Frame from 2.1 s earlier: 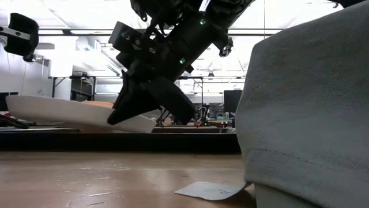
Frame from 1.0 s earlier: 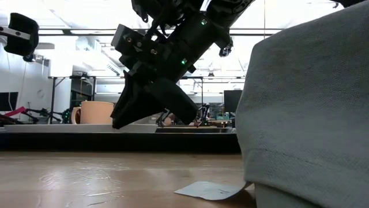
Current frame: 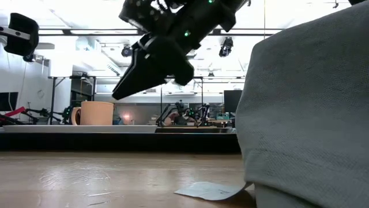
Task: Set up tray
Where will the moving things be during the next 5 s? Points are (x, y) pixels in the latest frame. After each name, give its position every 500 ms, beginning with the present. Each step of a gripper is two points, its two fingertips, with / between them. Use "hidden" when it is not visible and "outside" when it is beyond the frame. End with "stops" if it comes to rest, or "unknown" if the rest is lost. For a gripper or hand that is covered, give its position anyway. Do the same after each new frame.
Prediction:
robot's left gripper: outside outside outside outside outside outside outside outside outside (30, 31)/(10, 27) outside
robot's right gripper: (112, 98)/(113, 97) (158, 75)/(157, 75) (211, 58)/(208, 59) (235, 69)/(234, 70) (263, 54)/(261, 55) (272, 47)/(269, 49) (274, 54)/(272, 55) (279, 51)/(276, 53) (278, 52)/(276, 53) (279, 54)/(276, 56) (278, 55)/(276, 57)

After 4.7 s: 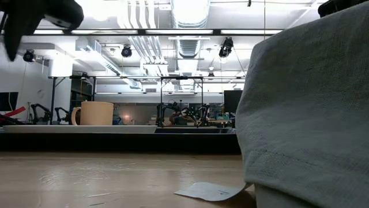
dark gray bowl: hidden hidden hidden hidden hidden (1, 86) (12, 72) (37, 80) (57, 96) (68, 102) (80, 109)
robot's left gripper: (9, 43)/outside outside outside outside outside (32, 75)/(32, 75) (55, 43)/(55, 43) (90, 70)/(90, 70) (108, 81)/(108, 81) (109, 93)/(109, 93) (111, 97)/(111, 97)
robot's right gripper: (278, 55)/(276, 56) (279, 56)/(276, 57) (278, 58)/(276, 59) (279, 59)/(276, 60) (278, 59)/(276, 60) (279, 59)/(276, 60) (278, 61)/(276, 62) stops

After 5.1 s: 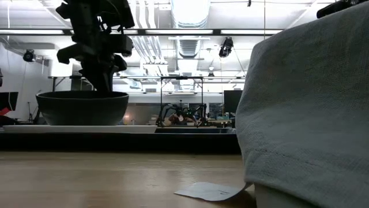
robot's left gripper: (111, 97)/(111, 97) (113, 97)/(113, 97) (112, 97)/(111, 97) (109, 98)/(108, 98) (111, 97)/(108, 98) (115, 92)/(113, 92) (108, 71)/(104, 66) outside outside outside outside
robot's right gripper: (279, 63)/(276, 64) (279, 64)/(276, 65) (279, 65)/(276, 66) (279, 65)/(276, 66) (279, 65)/(276, 66) (279, 65)/(276, 66) (279, 66)/(276, 67) (279, 66)/(276, 67) (279, 63)/(276, 64) (278, 53)/(275, 55) (275, 63)/(272, 64)

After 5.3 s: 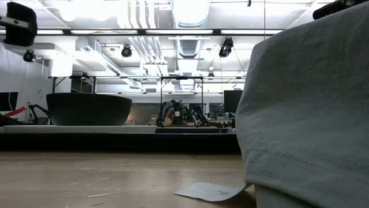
gray cloth napkin: (320, 116) (320, 116) (320, 116) (320, 116) (320, 116) (320, 116) (320, 116) (320, 116) (320, 116) (320, 115) (294, 114)
robot's right gripper: (274, 64)/(272, 65) (273, 68)/(271, 69) (271, 66)/(268, 68) (265, 60)/(260, 62) (267, 52)/(257, 57) (275, 31)/(256, 38) (278, 41)/(256, 50) (273, 79)/(253, 86) (273, 98)/(258, 102) (273, 107)/(272, 107) (226, 91)/(226, 91)

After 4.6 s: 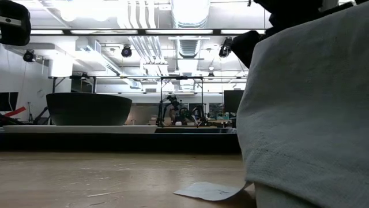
gray cloth napkin: (321, 114) (287, 114) (259, 114) (250, 117) (241, 120) (232, 121) (231, 121) (234, 125) (234, 127) (234, 127) (231, 128)
robot's right gripper: (267, 107)/(267, 107) (216, 84)/(216, 83) (183, 34)/(183, 34) (207, 109)/(207, 109) (211, 121)/(211, 121) (213, 122)/(213, 122) (212, 120)/(211, 119) (225, 112)/(222, 108) (224, 119)/(217, 117) (210, 132)/(204, 129) (206, 151)/(200, 149)

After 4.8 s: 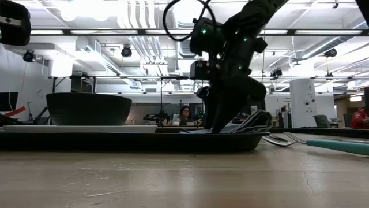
gray cloth napkin: (234, 127) (227, 129) (221, 130) (214, 132) stops
robot's right gripper: (208, 142)/(202, 140) (197, 150)/(193, 149) (193, 147)/(195, 147) (193, 138)/(193, 138) (213, 126)/(213, 128) (236, 106)/(228, 116) (232, 112)/(232, 120) (224, 117)/(232, 122) (270, 124)/(274, 124) (307, 126)/(306, 120) (301, 124)/(310, 121)

